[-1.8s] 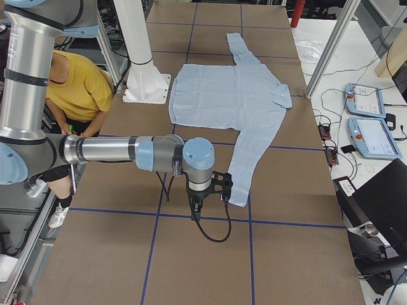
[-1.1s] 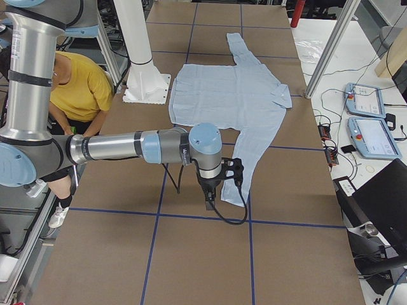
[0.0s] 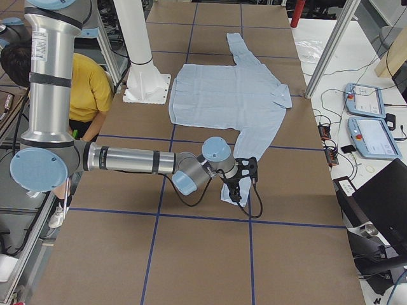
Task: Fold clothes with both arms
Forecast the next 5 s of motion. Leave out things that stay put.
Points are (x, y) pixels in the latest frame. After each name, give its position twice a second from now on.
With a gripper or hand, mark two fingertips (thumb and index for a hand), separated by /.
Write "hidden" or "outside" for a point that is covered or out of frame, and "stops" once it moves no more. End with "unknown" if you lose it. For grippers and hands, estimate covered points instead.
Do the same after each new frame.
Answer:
light blue shirt: (235, 108) (235, 108) (235, 108) (235, 108) (235, 108) (235, 108) (235, 108) (235, 108) (235, 106) (234, 102) (233, 98)
green-handled reacher stick: (71, 168) hidden hidden hidden hidden hidden hidden hidden hidden hidden (78, 154)
robot's right gripper: (239, 178)/(239, 198) (238, 186)/(238, 202) (238, 192)/(237, 206) (238, 195)/(238, 202) (239, 197)/(239, 197) (238, 196)/(238, 201) (239, 197)/(238, 206) (240, 201)/(240, 203) (245, 192)/(245, 192) (257, 141)/(257, 141) (263, 92)/(263, 92)

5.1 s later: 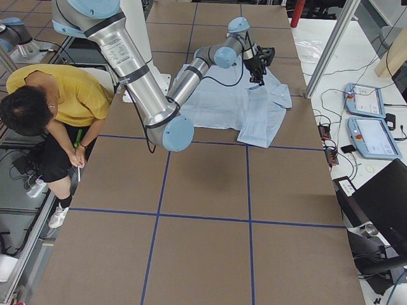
green-handled reacher stick: (78, 154) (76, 157) (75, 158) (75, 157) (74, 156) (73, 154) (72, 151) (70, 145) (69, 141) stops
hand on the left: (78, 162)/(78, 166) (75, 160)/(74, 166) (76, 160)/(75, 166) (80, 161)/(78, 167) (83, 161)/(80, 168) (78, 158)/(76, 164) (74, 153)/(72, 159) (72, 144)/(70, 150) (70, 137)/(68, 143) (69, 135)/(67, 141) (68, 133)/(67, 139)
hand on the right: (79, 161)/(81, 167) (77, 160)/(78, 166) (75, 153)/(76, 160) (73, 143)/(74, 150) (70, 132)/(71, 140) (64, 112)/(58, 118) (58, 95)/(47, 100) outside outside outside outside
robot's left gripper: outside outside outside outside outside (245, 11)/(242, 15) (235, 26)/(234, 29) (230, 32)/(228, 35) (229, 34)/(228, 36) (228, 35)/(228, 35) (234, 32)/(234, 32)
robot's right gripper: (262, 86)/(262, 86) (259, 73)/(259, 73) (256, 65)/(256, 65) (255, 56)/(254, 65) (267, 65)/(265, 76) (266, 91)/(267, 105) (258, 117)/(259, 132) (252, 125)/(254, 141) stops

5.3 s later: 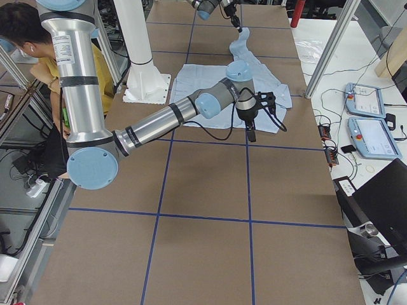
robot's left gripper: (241, 33)/(241, 33) (256, 44)/(256, 44) (250, 60)/(250, 60) (240, 79)/(240, 79) (230, 91)/(229, 93) (229, 81)/(224, 86) (222, 60)/(216, 64) (204, 52)/(200, 57) (187, 59)/(185, 65) (183, 63)/(182, 67) (185, 63)/(184, 67)
robot's right gripper: (251, 124)/(253, 141) (251, 124)/(253, 141) (251, 126)/(253, 142) (251, 127)/(253, 143) (252, 126)/(253, 142) (247, 114)/(245, 131) (221, 107)/(217, 121) (192, 107)/(188, 120) (187, 106)/(183, 119) stops

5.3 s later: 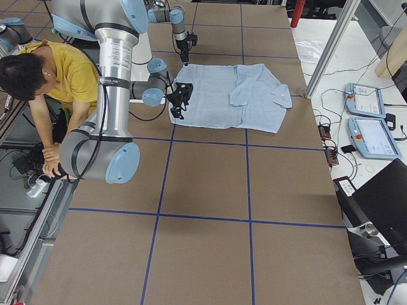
robot's right gripper: (187, 106)/(183, 119) (187, 106)/(183, 119) (187, 106)/(183, 119) (187, 106)/(183, 119) (186, 106)/(182, 119) (186, 106)/(181, 119) (185, 110)/(181, 119) (184, 114)/(181, 122) (180, 117)/(178, 125) (179, 120)/(177, 126) (177, 121)/(176, 126)

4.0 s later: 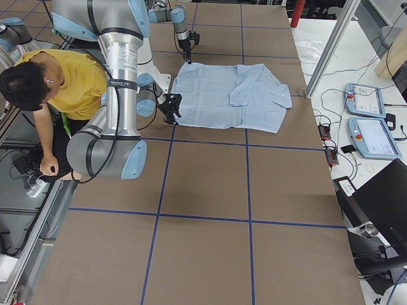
light blue shirt: (230, 97) (230, 97) (230, 97) (226, 94) (221, 90) (218, 88) (221, 89) (227, 91) (233, 93) stops
green-handled reacher stick: (71, 140) (71, 140) (71, 140) (71, 140) (71, 140) (68, 140) (63, 142) (64, 141) (65, 140) stops
hand on the left: (57, 169)/(53, 175) (56, 169)/(52, 174) (55, 168)/(52, 174) (55, 168)/(51, 174) (54, 168)/(51, 174) (55, 159)/(52, 166) (58, 135)/(57, 142) (57, 127)/(57, 135) (55, 119)/(56, 127) (52, 115)/(56, 126) (51, 114)/(55, 125)
robot's left gripper: (190, 64)/(190, 64) (190, 64)/(190, 64) (190, 64)/(190, 64) (190, 63)/(190, 63) (188, 56)/(188, 56) (180, 32)/(180, 32) (192, 35)/(192, 35) (220, 34)/(220, 34) (240, 46)/(240, 46) (249, 57)/(249, 57) (250, 59)/(250, 59)
robot's right gripper: (180, 118)/(178, 125) (179, 120)/(177, 126) (177, 121)/(176, 126) (176, 122)/(175, 124) (172, 113)/(172, 113) (163, 90)/(163, 90) (178, 80)/(178, 81) (211, 76)/(211, 76) (240, 91)/(240, 91) (249, 109)/(249, 109) (252, 116)/(251, 117)

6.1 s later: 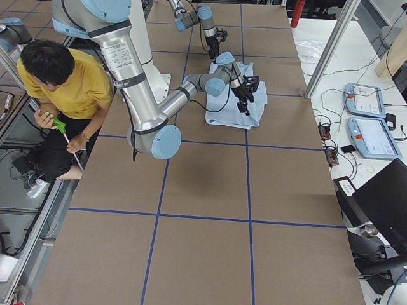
light blue shirt: (235, 95) (235, 95) (235, 95) (236, 87) (240, 76) (249, 73) stops
green-handled reacher stick: (65, 137) (63, 140) (61, 142) (58, 149) (56, 156) (53, 158) (54, 156) (55, 155) (55, 156) (54, 157) (54, 159)
hand on the left: (52, 116)/(53, 126) (50, 119)/(50, 127) (47, 121)/(47, 129) (47, 127)/(45, 133) (47, 131)/(43, 137) (43, 131)/(40, 138) (46, 132)/(43, 138) (48, 132)/(45, 138) stops
robot's left gripper: (219, 57)/(215, 64) (215, 61)/(212, 67) (214, 64)/(214, 65) (228, 53)/(228, 53) (256, 44)/(256, 44) (278, 49)/(278, 49) (277, 43)/(275, 48) (274, 38)/(270, 46) stops
robot's right gripper: (252, 103)/(248, 115) (252, 103)/(248, 115) (252, 103)/(248, 115) (252, 103)/(248, 114) (251, 97)/(247, 108) (250, 88)/(245, 100) (254, 78)/(248, 89) (253, 78)/(246, 87) (251, 84)/(245, 92) (250, 86)/(245, 92) (248, 88)/(246, 91)

